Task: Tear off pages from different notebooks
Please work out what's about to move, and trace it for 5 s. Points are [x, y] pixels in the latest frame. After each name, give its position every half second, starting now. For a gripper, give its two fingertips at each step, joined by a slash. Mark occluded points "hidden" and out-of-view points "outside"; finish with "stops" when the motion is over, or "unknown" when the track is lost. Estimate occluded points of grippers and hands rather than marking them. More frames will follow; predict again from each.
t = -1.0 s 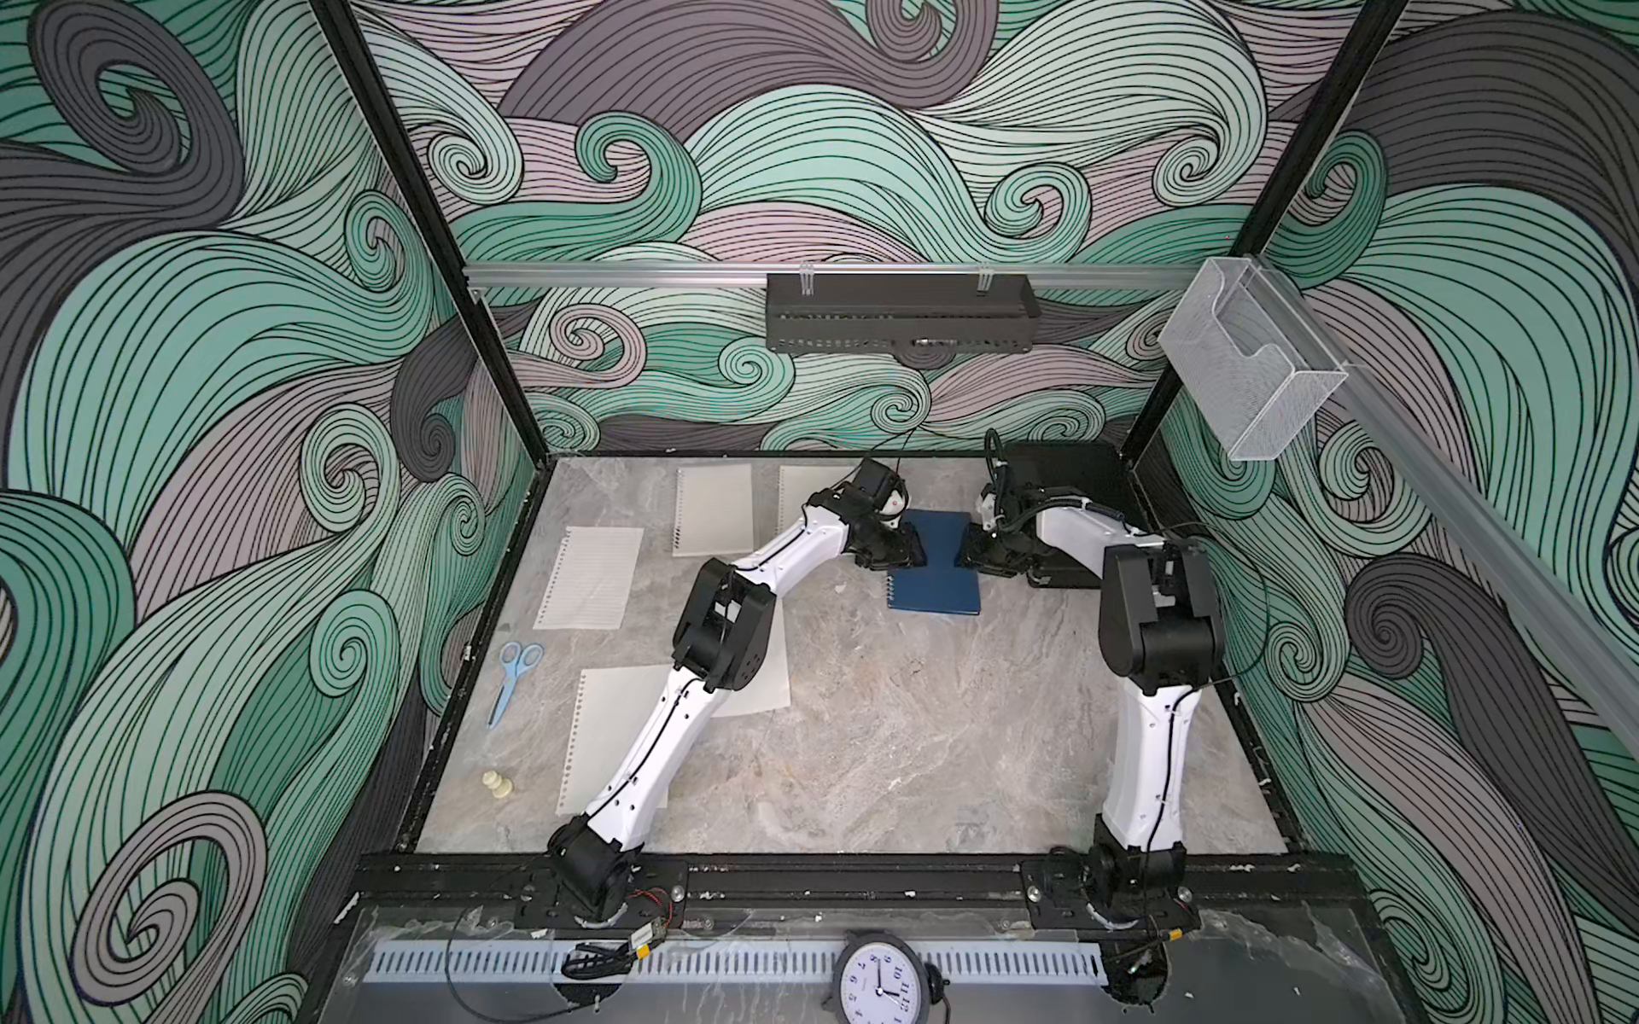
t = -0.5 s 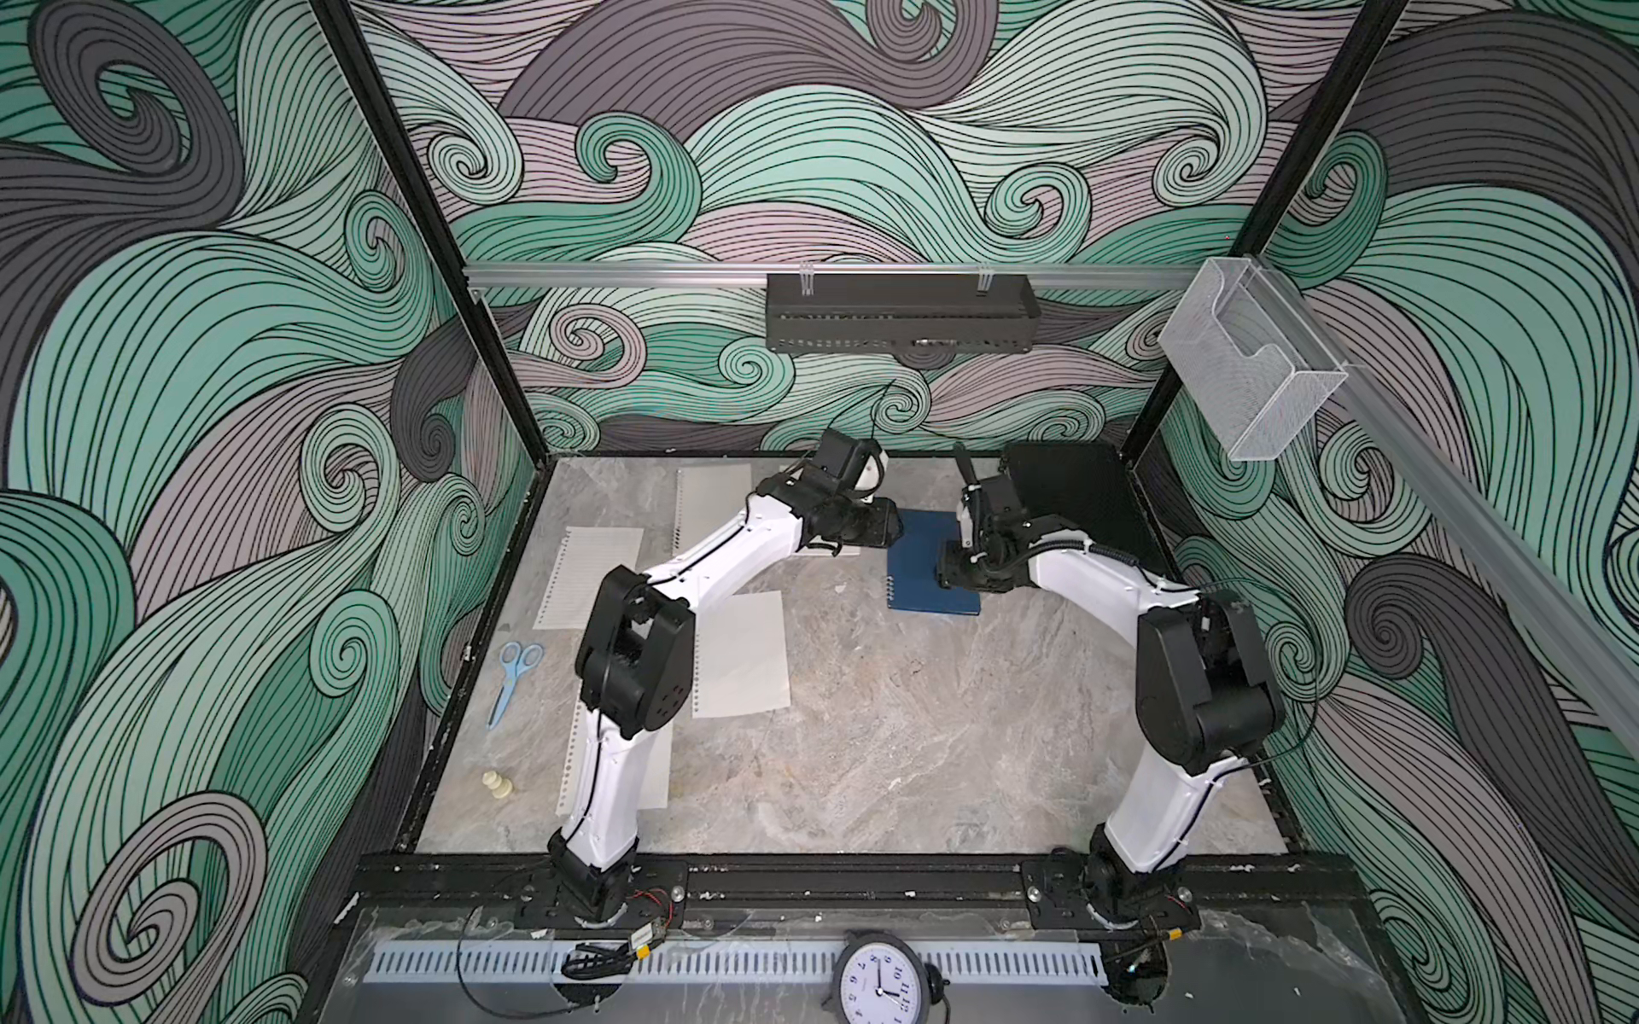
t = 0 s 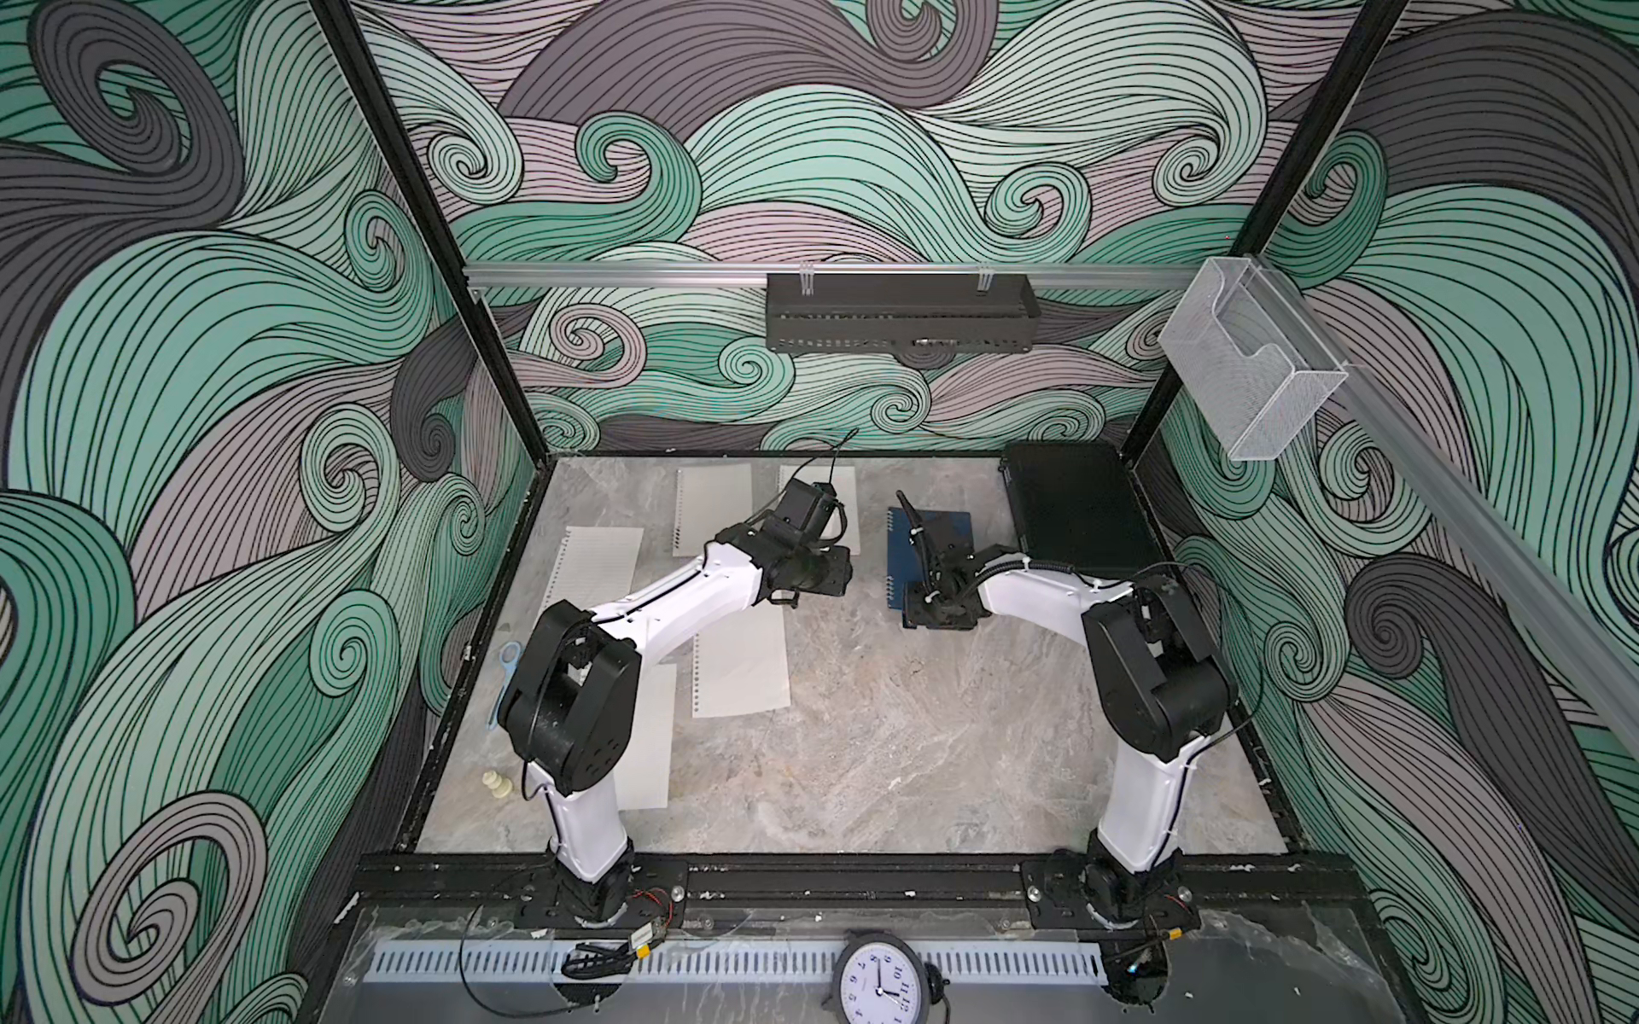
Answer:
blue spiral notebook: [932, 561] [932, 558] [930, 539] [930, 523] [930, 513] stops
robot's left gripper: [825, 570]/[850, 573] [818, 562]/[843, 565] [813, 569]/[838, 572] [812, 569]/[837, 572] [810, 568]/[835, 571] [802, 566]/[828, 570] [755, 501]/[815, 507] [612, 492]/[678, 485] [583, 594]/[643, 578] [593, 604]/[650, 592] [602, 595]/[658, 588]
robot's right gripper: [908, 615]/[943, 617] [910, 613]/[945, 613] [915, 592]/[949, 594] [915, 570]/[948, 572] [918, 557]/[951, 559] [928, 557]/[964, 558] [943, 523]/[1004, 524] [999, 535]/[1063, 542] [1020, 530]/[1083, 546] [1029, 548]/[1093, 562] [1037, 570]/[1101, 580]

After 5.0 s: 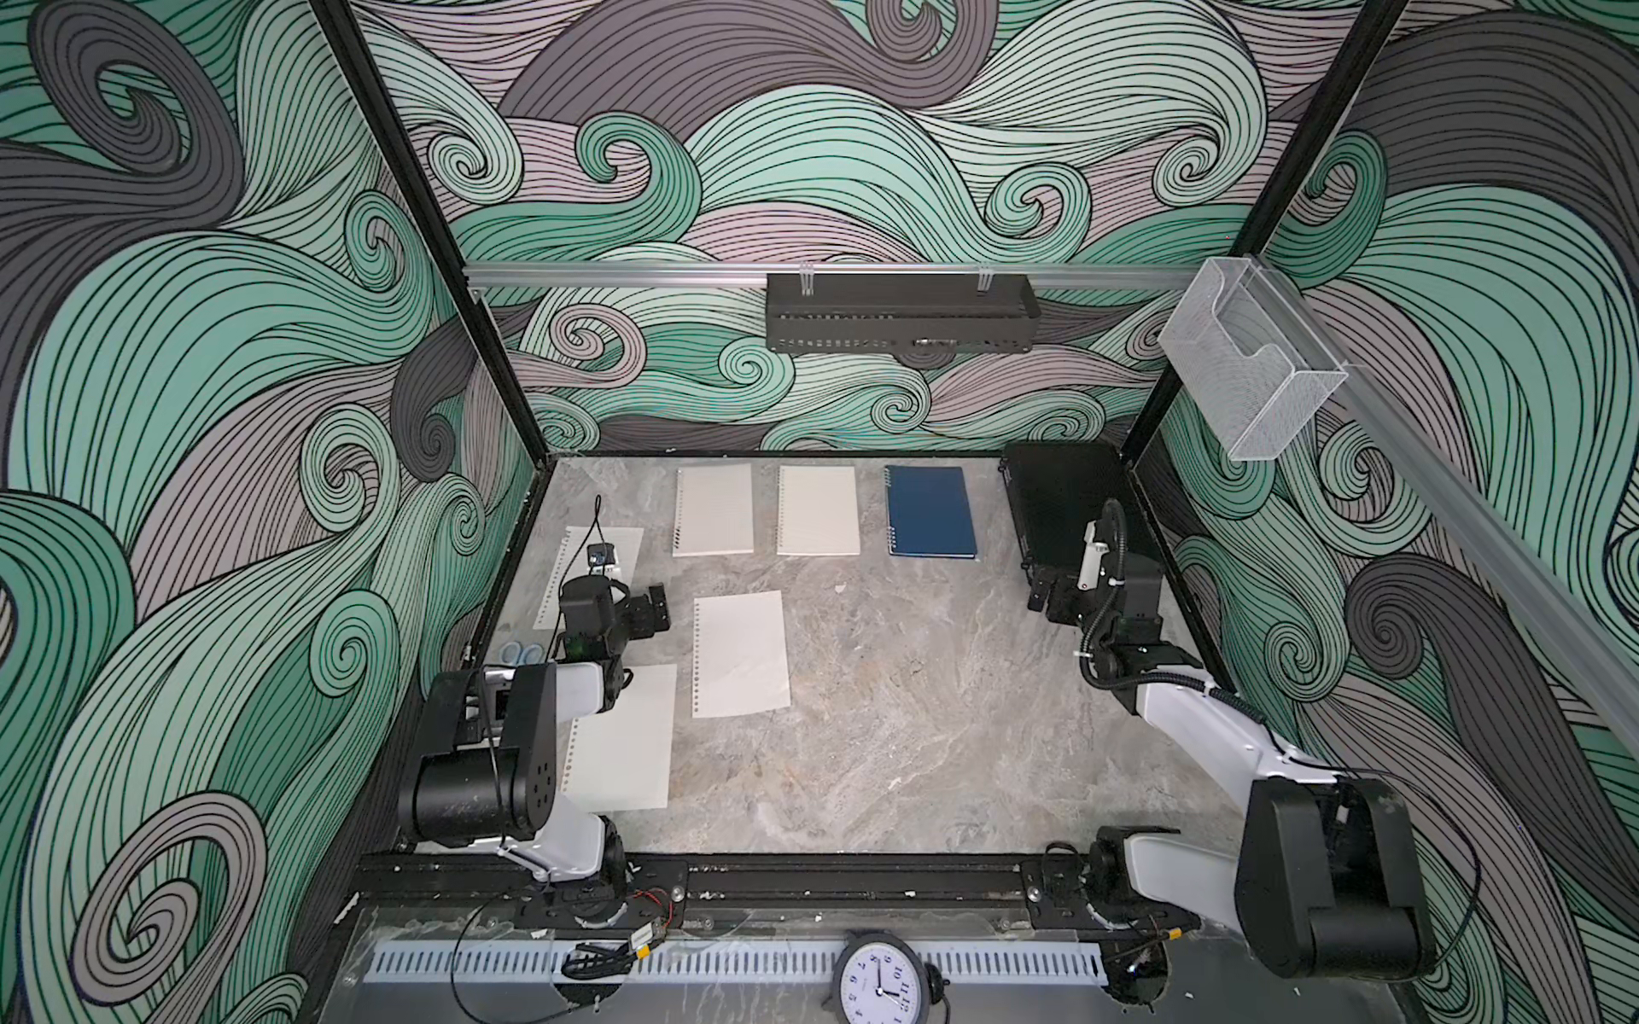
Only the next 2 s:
robot's right gripper: [1037, 570]/[1101, 580] [1011, 603]/[1067, 603] [1008, 589]/[1065, 586] [1008, 589]/[1065, 586] unknown

